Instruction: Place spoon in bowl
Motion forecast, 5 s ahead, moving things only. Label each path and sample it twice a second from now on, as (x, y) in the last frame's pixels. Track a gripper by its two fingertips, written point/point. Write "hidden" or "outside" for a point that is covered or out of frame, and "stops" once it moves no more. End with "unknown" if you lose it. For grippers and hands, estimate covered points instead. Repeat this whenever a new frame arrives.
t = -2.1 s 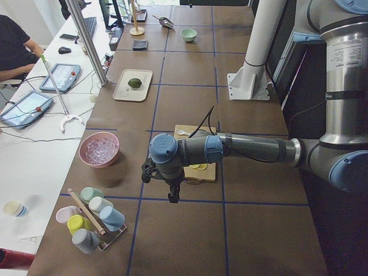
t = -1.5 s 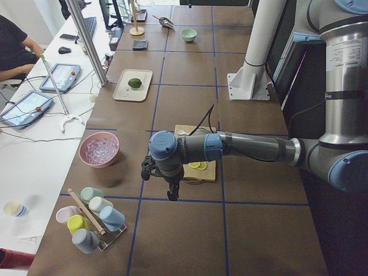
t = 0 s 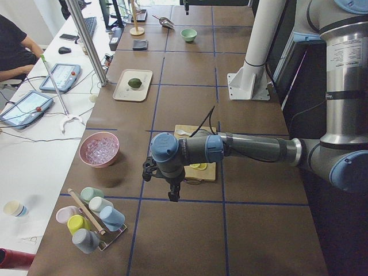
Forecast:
green bowl: (189, 35) (189, 35) (189, 35) (188, 37) (186, 41) (185, 50) (184, 72) (183, 78) stops
robot's left gripper: (178, 197)/(181, 176) (178, 197)/(181, 176) (178, 197)/(181, 176) (178, 197)/(181, 176) (177, 196)/(181, 175) (176, 196)/(180, 175) (174, 196)/(179, 175) (174, 194)/(179, 173) (173, 192)/(179, 172) (172, 186)/(179, 167) (172, 166)/(178, 150)
robot's right gripper: (188, 16)/(187, 12) (189, 26)/(188, 21) (190, 33)/(189, 29) (190, 35)/(190, 32) (188, 35)/(188, 34) (187, 50)/(187, 49) (188, 71)/(188, 70) (187, 75)/(188, 75) (187, 76)/(188, 76) (187, 73)/(189, 70) (185, 50)/(188, 47)

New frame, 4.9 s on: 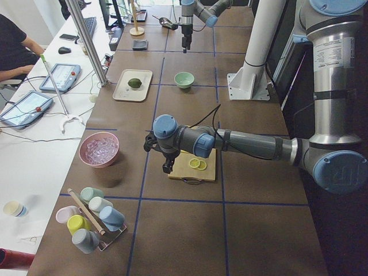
white spoon: hidden hidden (189, 135) (189, 135) (189, 135) (189, 135) (189, 135) (186, 123) (185, 107) (188, 91) (191, 77)
robot's left gripper: (171, 170)/(178, 153) (174, 147)/(181, 133) (177, 138)/(185, 127) (181, 138)/(188, 129) (186, 138)/(191, 129) (187, 138)/(192, 131) (189, 137)/(191, 134) (188, 131)/(189, 129) (187, 102)/(188, 100) (195, 81)/(194, 80) (192, 79)/(192, 78)
robot's right gripper: (186, 53)/(189, 50) (183, 36)/(185, 33) (184, 30)/(185, 27) (183, 30)/(185, 27) (183, 30)/(185, 27) (183, 30)/(185, 27) (183, 30)/(185, 27) (183, 29)/(185, 26) stops

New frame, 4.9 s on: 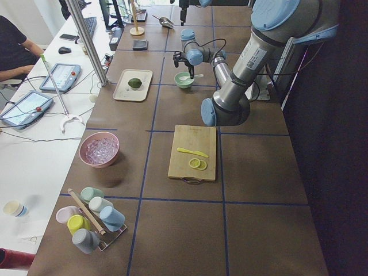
robot's left gripper: (192, 79)/(192, 78) (191, 78)/(191, 76) (189, 78)/(188, 73) (179, 87)/(178, 78) (167, 117)/(170, 107) (152, 159)/(159, 147) (157, 192)/(162, 175) (171, 201)/(174, 182) (181, 201)/(183, 179) (177, 203)/(179, 181) (174, 205)/(177, 184)
robot's right gripper: (183, 26)/(185, 23) (183, 27)/(185, 23) (183, 27)/(185, 24) (182, 25)/(184, 21) (179, 17)/(180, 13) (183, 8)/(182, 3) stops

